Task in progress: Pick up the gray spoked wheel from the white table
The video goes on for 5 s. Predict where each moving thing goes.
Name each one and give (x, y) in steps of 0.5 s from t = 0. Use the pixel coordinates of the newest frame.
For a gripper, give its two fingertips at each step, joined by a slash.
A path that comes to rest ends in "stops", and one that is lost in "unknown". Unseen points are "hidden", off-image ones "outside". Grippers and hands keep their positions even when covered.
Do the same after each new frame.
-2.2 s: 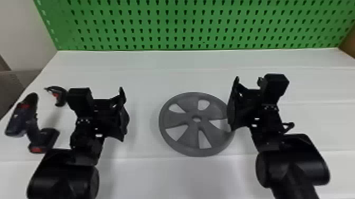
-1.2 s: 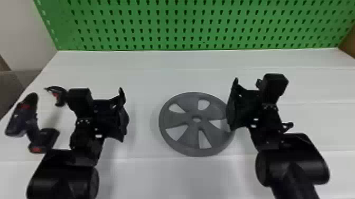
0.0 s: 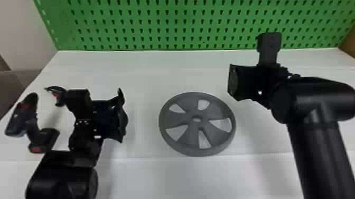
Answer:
robot's left gripper: (91, 90)/(121, 90) (91, 91)/(121, 90) (91, 91)/(121, 91) (91, 91)/(121, 90) (93, 89)/(123, 89) (96, 87)/(126, 88) (98, 86)/(128, 88) (98, 87)/(128, 88) (102, 89)/(131, 90) stops
robot's right gripper: (233, 70)/(252, 70) (233, 81)/(251, 80) (231, 89)/(249, 88) (228, 91)/(245, 91) (230, 98)/(247, 97) (230, 115)/(246, 113) (232, 112)/(248, 109) (231, 113)/(248, 110) (239, 104)/(257, 98) (221, 109)/(239, 107) (223, 118)/(241, 118)

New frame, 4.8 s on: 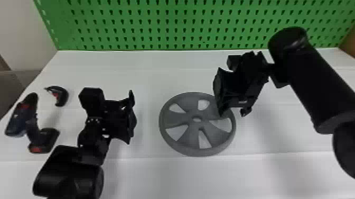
gray spoked wheel: (197, 124) (197, 124) (197, 124) (197, 124) (197, 124) (197, 124) (196, 125) (195, 126) (195, 126) (197, 116) (201, 99)
robot's right gripper: (222, 116)/(240, 115) (223, 119)/(241, 120) (222, 119)/(240, 121) (225, 123)/(243, 125) (224, 126)/(242, 128) (223, 126)/(241, 128) (227, 127)/(236, 128) (230, 129)/(232, 129) (229, 128)/(232, 128) (232, 117)/(235, 117) (237, 99)/(240, 100)

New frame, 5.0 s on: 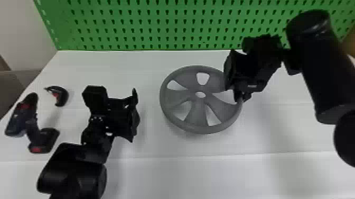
gray spoked wheel: (201, 99) (201, 101) (204, 89) (204, 70) (206, 60) (210, 55) (207, 61) (202, 68) (201, 67) (200, 66) (199, 66)
robot's left gripper: (107, 88)/(136, 90) (107, 88)/(136, 90) (106, 89)/(135, 91) (105, 89)/(134, 91) (103, 89)/(132, 91) (101, 90)/(130, 91) (96, 89)/(126, 90) (91, 88)/(121, 89) (88, 87)/(119, 87) (94, 87)/(124, 87) (98, 87)/(128, 88)
robot's right gripper: (237, 99)/(240, 100) (237, 100)/(240, 100) (241, 91)/(243, 91) (238, 75)/(240, 75) (241, 64)/(243, 64) (248, 56)/(251, 57) (244, 62)/(247, 62) (240, 68)/(243, 68) (241, 64)/(244, 64) (240, 63)/(243, 63) (238, 63)/(241, 63)

